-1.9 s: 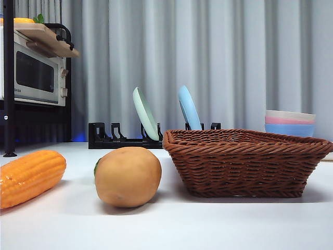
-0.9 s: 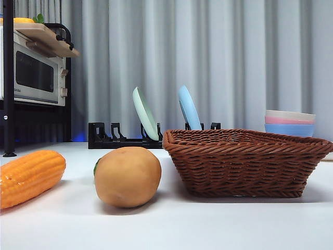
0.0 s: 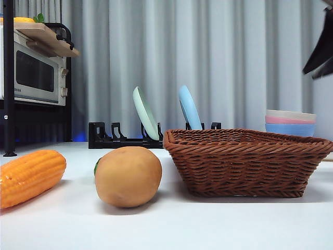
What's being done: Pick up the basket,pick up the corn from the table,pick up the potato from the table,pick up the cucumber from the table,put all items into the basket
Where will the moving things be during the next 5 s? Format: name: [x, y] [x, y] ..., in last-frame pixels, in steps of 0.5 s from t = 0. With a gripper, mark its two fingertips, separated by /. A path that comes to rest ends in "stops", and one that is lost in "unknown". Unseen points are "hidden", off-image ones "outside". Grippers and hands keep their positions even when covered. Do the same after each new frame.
brown wicker basket: [247, 162] [247, 162] [247, 162] [253, 142] [260, 70] [267, 45] [250, 68] [228, 76] [227, 75] [225, 72] [226, 72]
green pepper-like vegetable: [122, 168] [122, 168] [122, 168] [122, 168] [122, 168] [115, 154] hidden [170, 7] hidden [176, 60] [178, 60]
left gripper: outside [0, 55]/[23, 46] [0, 60]/[27, 47] [28, 73]/[55, 46] [71, 141]/[101, 128] [92, 155]/[119, 152] outside [165, 20]/[193, 15] [197, 57]/[227, 46] outside [0, 133]/[53, 135]
right gripper: [304, 73]/[313, 78] [279, 98]/[310, 115] [258, 144]/[286, 149] [268, 116]/[276, 116] [290, 42]/[297, 42] [302, 16]/[308, 17] [273, 46]/[279, 46] [241, 54]/[249, 55] stops

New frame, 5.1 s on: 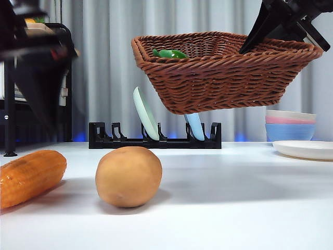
brown wicker basket: [226, 72] [226, 72] [227, 74] [229, 76] [225, 77] [224, 74] [238, 71] [251, 72] [254, 76] [254, 77] [252, 77]
green pepper-like vegetable: [178, 60] [178, 61] [179, 66] [180, 68] [178, 60] [177, 55] [191, 62] [204, 64] [207, 66] [207, 66] [204, 65]
orange corn cob: [26, 179] [26, 179] hidden [177, 32] [176, 54] [180, 67] [199, 62] [215, 63] [219, 67] stops
tan potato: [128, 177] [128, 177] [128, 177] [128, 177] [128, 177] [128, 177] [128, 177] [128, 177] [136, 180] [131, 177] [113, 160]
left gripper: [0, 133]/[53, 135] [16, 180]/[60, 187] outside [164, 43]/[200, 28] [159, 40]/[201, 18] [155, 37]/[202, 9] [77, 33]/[127, 0] [103, 102]/[162, 83] [111, 168]/[176, 173] [107, 174]/[172, 187] [95, 155]/[158, 171]
right gripper: [240, 53]/[247, 54] [240, 53]/[247, 54] [242, 55]/[249, 56] [243, 57]/[250, 58] [239, 56]/[246, 57] [239, 53]/[245, 54] [255, 52]/[262, 53] [270, 54]/[277, 55] [274, 58]/[280, 59] [275, 59]/[281, 60] [271, 59]/[278, 60]

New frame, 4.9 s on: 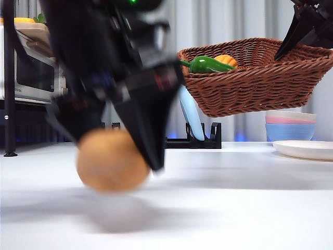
brown wicker basket: [254, 77] [242, 79] [228, 83] [218, 83] [215, 92] [200, 103] [198, 138] [200, 162] stops
green pepper-like vegetable: [208, 66] [190, 61] [170, 55] [157, 48] [156, 65] [145, 82] [146, 120] [148, 140] stops
orange corn cob: [220, 67] hidden hidden hidden hidden [162, 93] [171, 124] [173, 149] stops
tan potato: [113, 160] hidden hidden hidden [156, 72] [153, 81] [165, 117] [166, 142] stops
left gripper: [95, 155]/[158, 171] outside outside [136, 61]/[172, 56] [130, 35]/[173, 23] [119, 19]/[164, 3] outside outside outside [0, 34]/[29, 21] [0, 48]/[20, 36]
right gripper: [275, 59]/[281, 60] [259, 58]/[266, 59] [241, 57]/[249, 58] [231, 54]/[240, 56] [227, 65]/[235, 66] [219, 78]/[227, 79] [226, 113]/[236, 115] [224, 119]/[250, 129] [251, 48]/[273, 60] outside outside

